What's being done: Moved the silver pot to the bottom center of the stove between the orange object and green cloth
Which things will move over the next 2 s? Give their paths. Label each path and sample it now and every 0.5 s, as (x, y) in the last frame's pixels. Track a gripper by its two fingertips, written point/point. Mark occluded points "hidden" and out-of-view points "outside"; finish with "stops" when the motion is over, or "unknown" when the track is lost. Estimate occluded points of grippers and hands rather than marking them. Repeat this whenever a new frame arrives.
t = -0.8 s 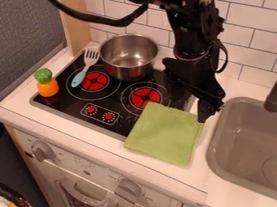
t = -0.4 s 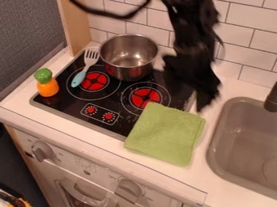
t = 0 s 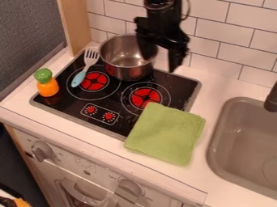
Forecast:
silver pot: (129, 57) (129, 59) (129, 61) (114, 59) (92, 91)
black robot gripper: (146, 59)/(171, 72) (146, 68)/(160, 76) (145, 76)/(149, 81) (135, 70)/(139, 74) (115, 102)/(119, 107)

